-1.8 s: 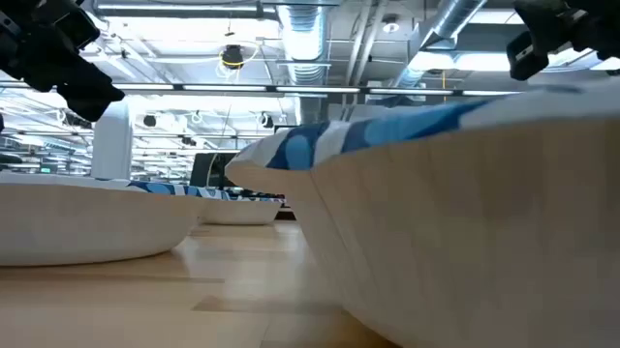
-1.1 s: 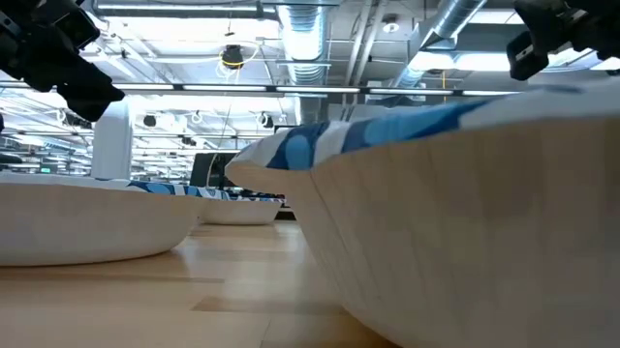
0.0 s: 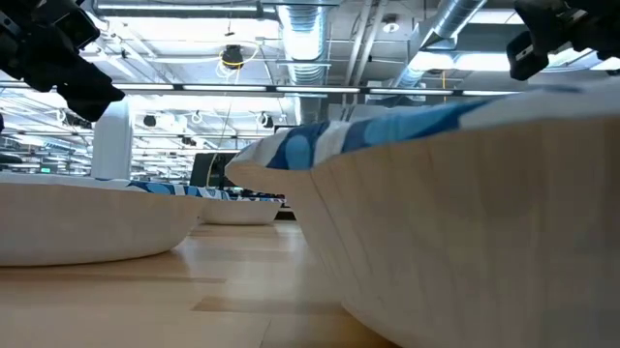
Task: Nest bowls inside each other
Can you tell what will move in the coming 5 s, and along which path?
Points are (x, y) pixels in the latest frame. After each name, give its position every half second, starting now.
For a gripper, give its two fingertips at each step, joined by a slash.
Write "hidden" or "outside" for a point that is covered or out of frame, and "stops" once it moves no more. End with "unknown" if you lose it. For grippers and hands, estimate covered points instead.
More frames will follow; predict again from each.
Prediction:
robot's left gripper: (121, 97)/(109, 85) (122, 96)/(109, 84) (159, 47)/(156, 31) outside outside outside outside outside outside stops
robot's right gripper: outside/(518, 12) outside/(518, 12) outside outside outside outside/(467, 3) (475, 80)/(473, 91) (465, 140)/(466, 148) (479, 191)/(477, 195) (470, 213)/(466, 214) (454, 209)/(451, 210)

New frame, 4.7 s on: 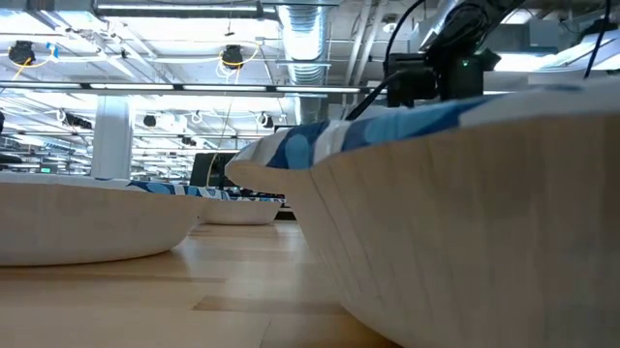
robot's right gripper: (460, 220)/(456, 220) (442, 193)/(438, 194) (419, 180)/(417, 182) (432, 206)/(432, 207) (439, 215)/(441, 216) (431, 197)/(436, 203) (422, 205)/(424, 205) (416, 231)/(419, 227) (419, 230)/(419, 230) (414, 152)/(414, 153) (461, 125)/(461, 125)

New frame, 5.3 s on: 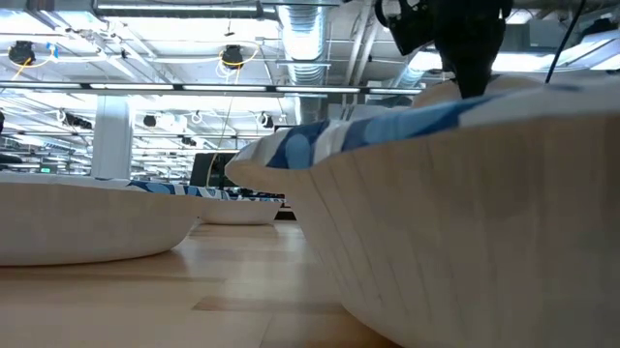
blue-patterned paper bowl: (479, 124) (388, 90) (309, 71) (231, 67) (170, 75) (123, 87) (93, 101) (89, 115) (85, 130) (84, 145) (87, 163)
blue-patterned paper bowl: (60, 219) (60, 219) (60, 219) (60, 219) (62, 218) (66, 216) (69, 215) (71, 216) (74, 217) (78, 217) (83, 216)
robot's right gripper: (475, 123)/(475, 123) (369, 80)/(369, 80) (297, 52)/(297, 52) outside (117, 26)/(117, 26) (74, 11)/(75, 13) outside/(57, 3) outside/(76, 19) outside/(95, 29) outside/(89, 42) (36, 55)/(75, 94)

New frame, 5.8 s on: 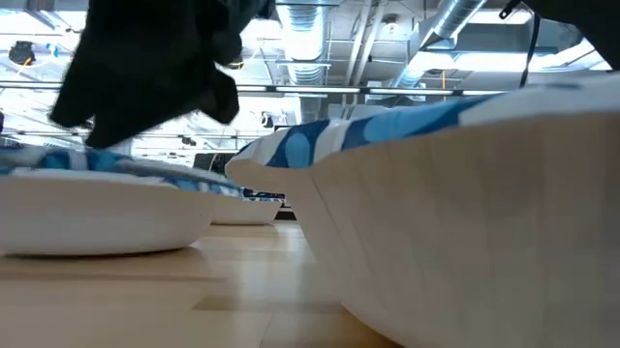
blue-patterned paper bowl: (92, 191) (87, 195) (87, 195) (87, 195) (87, 195) (136, 199) (229, 202) (275, 203) (297, 203) stops
blue-patterned paper bowl: (91, 214) (91, 217) (91, 217) (91, 217) (91, 217) (138, 217) (231, 218) (276, 218) (297, 217) stops
robot's left gripper: outside outside outside outside outside outside outside outside outside outside (222, 19)/(220, 6)
robot's right gripper: (59, 122)/(93, 147) (97, 96)/(124, 121) (169, 156)/(185, 165) (164, 181)/(178, 187) (164, 220)/(179, 223) (184, 246)/(197, 246) (289, 258)/(291, 255) (318, 235)/(318, 233) (329, 208)/(329, 208) (314, 17)/(319, 31) outside

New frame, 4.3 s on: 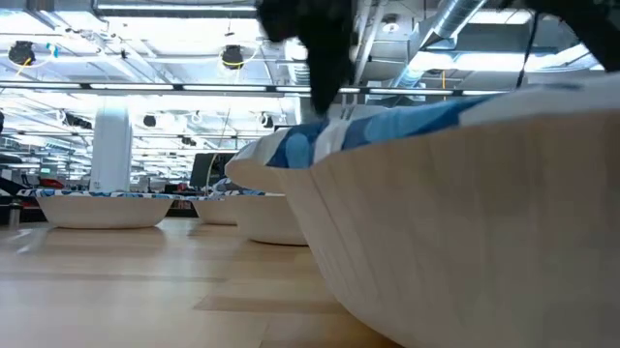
robot's left gripper: outside outside (250, 50)/(250, 40) (266, 111)/(267, 100) (245, 122)/(243, 112) (226, 120)/(223, 110) (236, 147)/(236, 138) (241, 168)/(244, 160) (241, 167)/(244, 158) (232, 179)/(231, 179) (209, 198)/(205, 197)
robot's right gripper: (320, 105)/(323, 114) outside outside outside (268, 3)/(269, 21) (309, 20)/(309, 38) (326, 53)/(325, 70) (328, 61)/(327, 78) stops

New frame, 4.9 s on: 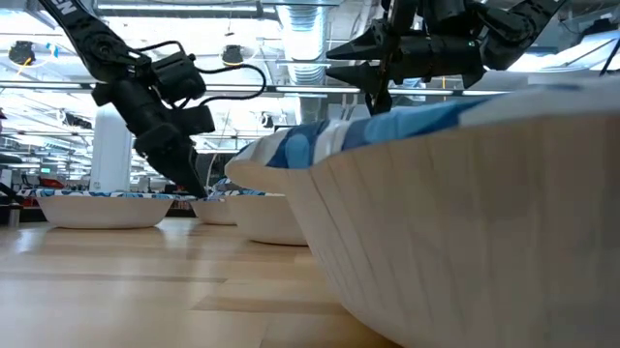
blue-patterned paper bowl: (235, 211) (235, 205) (235, 200) (238, 195) (240, 208) stops
robot's left gripper: (207, 199)/(204, 198) (228, 181)/(225, 181) (249, 193)/(244, 193) (240, 219)/(236, 219) (244, 206)/(244, 206) (256, 175)/(256, 175) (248, 182)/(244, 179) (237, 195)/(235, 193) (237, 195)/(235, 193) (241, 195)/(239, 195) (237, 203)/(235, 204)

